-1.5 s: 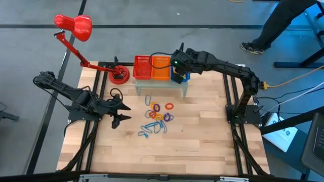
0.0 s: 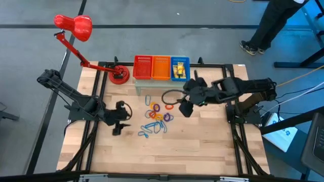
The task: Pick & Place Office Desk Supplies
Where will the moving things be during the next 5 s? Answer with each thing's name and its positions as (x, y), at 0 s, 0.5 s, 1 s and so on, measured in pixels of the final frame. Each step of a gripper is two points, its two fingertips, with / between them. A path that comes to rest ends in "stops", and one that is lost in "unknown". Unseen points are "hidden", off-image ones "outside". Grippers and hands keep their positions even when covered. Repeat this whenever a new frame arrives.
robot's left gripper: (132, 117)/(131, 125) (131, 109)/(132, 117) (131, 110)/(131, 118) (131, 110)/(132, 118) (132, 110)/(132, 118) (132, 110)/(132, 118) (132, 110)/(132, 118) (132, 110)/(132, 118) (132, 110)/(132, 118) (130, 113)/(130, 121) (128, 111)/(129, 118)
robot's right gripper: (177, 101)/(183, 93) (167, 114)/(175, 110) (167, 116)/(174, 115) (168, 116)/(172, 115) (167, 120)/(172, 118) (169, 120)/(172, 119) (169, 120)/(170, 119) (167, 112)/(167, 112) (164, 116)/(164, 116) (157, 96)/(158, 96) (149, 76)/(149, 76)

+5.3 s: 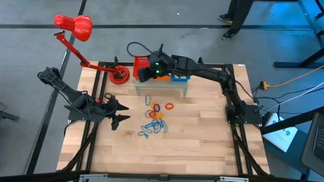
robot's left gripper: (129, 109)/(130, 116) (129, 108)/(131, 115) (129, 108)/(131, 115) (129, 108)/(131, 115) (130, 108)/(131, 115) (130, 109)/(131, 116) (129, 110)/(130, 118) (129, 114)/(129, 121) (129, 114)/(129, 122) stops
robot's right gripper: (142, 73)/(142, 73) (145, 70)/(145, 70) (145, 69)/(145, 69) (145, 69)/(146, 69) (146, 66)/(148, 65) (146, 77)/(148, 76) (151, 106)/(155, 104) (153, 112)/(159, 109) (155, 108)/(159, 105) (157, 110)/(161, 108) (157, 110)/(162, 108)

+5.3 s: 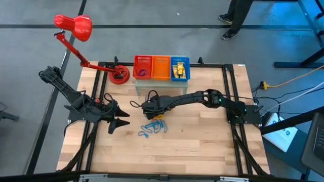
robot's right gripper: (158, 111)/(162, 109) (161, 108)/(161, 108) (157, 105)/(158, 105) (143, 80)/(144, 80) (144, 66)/(144, 66) (147, 66)/(147, 66) (145, 66)/(147, 65) (144, 65)/(146, 64) (149, 97)/(152, 96) (164, 111)/(168, 110) (164, 110)/(168, 106)

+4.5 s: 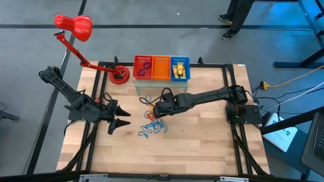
robot's left gripper: (130, 116)/(130, 123) (131, 116)/(130, 122) (132, 115)/(131, 121) (135, 110)/(134, 115) (135, 108)/(135, 112) (136, 109)/(135, 113) (137, 110)/(137, 116) (137, 109)/(138, 115) stops
robot's right gripper: (164, 111)/(168, 110) (164, 110)/(168, 106) (166, 109)/(169, 105) (165, 110)/(168, 106) (167, 111)/(170, 107) (167, 113)/(167, 113) (152, 115)/(152, 115) (140, 83)/(140, 83) (144, 68)/(144, 68) (144, 68)/(145, 68) (143, 60)/(145, 59)

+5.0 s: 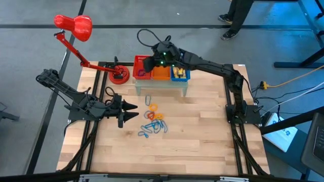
orange hair tie: (159, 117) (159, 117) (159, 117) hidden hidden hidden hidden hidden hidden (144, 67) (146, 67)
robot's left gripper: (137, 107)/(138, 113) (137, 111)/(137, 117) (134, 118)/(133, 125) (133, 119)/(132, 126) (133, 119)/(132, 126) (133, 119)/(132, 126) (133, 119)/(132, 126) (133, 119)/(132, 126) (133, 117)/(133, 125) (134, 114)/(133, 121) (134, 113)/(134, 120)
robot's right gripper: (143, 60)/(145, 59) (152, 91)/(155, 88) (155, 117)/(158, 114) (159, 114)/(163, 113) (162, 115)/(166, 114) (160, 117)/(164, 116) (162, 116)/(164, 115) (152, 114)/(152, 114) (143, 81)/(143, 81) (150, 61)/(150, 61) (147, 66)/(147, 66)

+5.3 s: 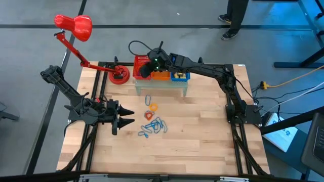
robot's left gripper: (134, 113)/(134, 120) (133, 115)/(133, 122) (133, 120)/(133, 128) (145, 118)/(142, 126) (151, 118)/(150, 123) (151, 119)/(150, 122) (151, 120)/(150, 123) (150, 122)/(150, 125) (150, 123)/(150, 123) (152, 118)/(152, 118) (150, 91)/(150, 91)
robot's right gripper: (144, 66)/(147, 64) (143, 76)/(147, 72) (156, 98)/(160, 94) (168, 96)/(173, 93) (171, 99)/(175, 97) stops

